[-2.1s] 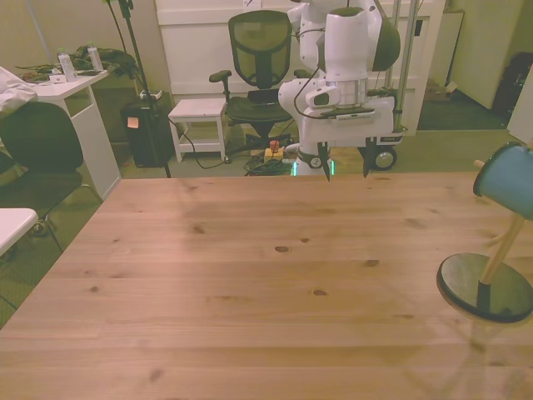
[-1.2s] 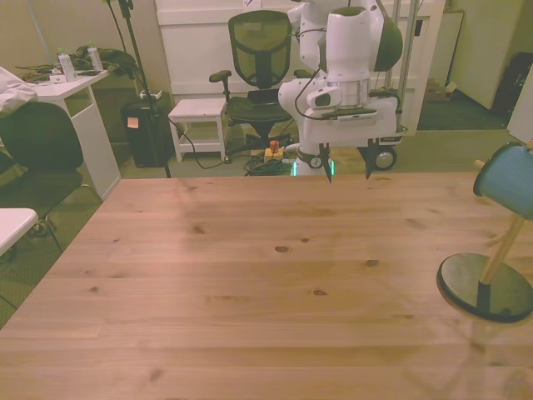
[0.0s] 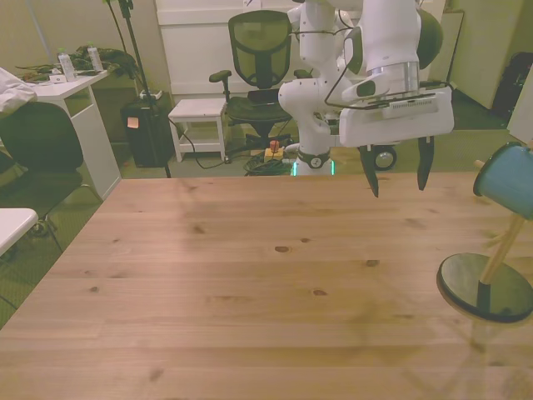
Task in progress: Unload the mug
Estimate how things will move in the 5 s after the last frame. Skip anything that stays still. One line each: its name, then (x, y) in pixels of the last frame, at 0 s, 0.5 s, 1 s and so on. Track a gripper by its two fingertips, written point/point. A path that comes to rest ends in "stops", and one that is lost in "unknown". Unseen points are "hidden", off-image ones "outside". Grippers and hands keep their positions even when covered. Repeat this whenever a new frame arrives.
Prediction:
gripper: (381, 193)/(422, 186) (413, 182)/(454, 173) (429, 167)/(472, 158) (429, 165)/(474, 157) (453, 168)/(494, 155) (446, 180)/(486, 164) (467, 192)/(502, 174) (481, 199)/(514, 179) (490, 202)/(522, 180) (499, 196)/(517, 183) (507, 186)/(512, 182)

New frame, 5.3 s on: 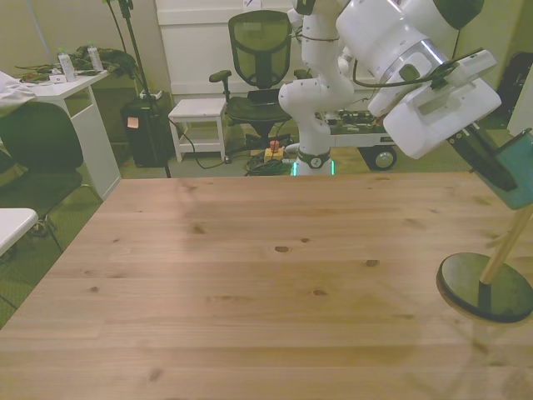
blue enamel mug: (514, 169) (511, 159) (501, 152) (478, 138) (440, 127) (416, 143) (412, 161) (405, 173) (399, 185) (386, 207) (370, 232)
gripper: (508, 183)/(508, 183) (504, 169)/(504, 169) (484, 168)/(484, 168) (460, 152)/(460, 152) (412, 131)/(412, 131) (395, 156)/(395, 156) (390, 169)/(390, 169) (389, 197)/(389, 197) (388, 204)/(388, 204) (369, 213)/(369, 213) (352, 242)/(352, 242)

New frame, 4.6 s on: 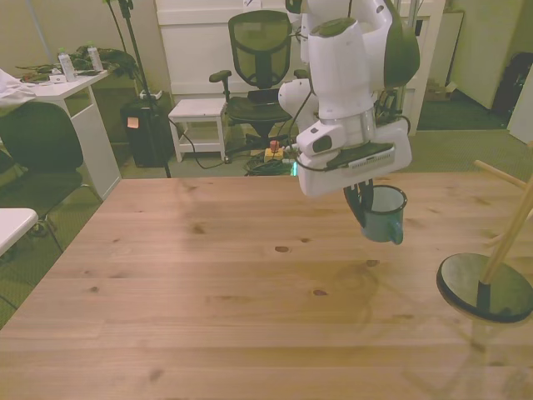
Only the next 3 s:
blue enamel mug: (382, 214) (366, 237) (351, 248) stops
gripper: (365, 220)/(365, 220) (347, 242)/(347, 242) (331, 253)/(331, 253) (329, 253)/(329, 253) (326, 253)/(333, 252) (318, 250)/(346, 246) (314, 231)/(353, 227)

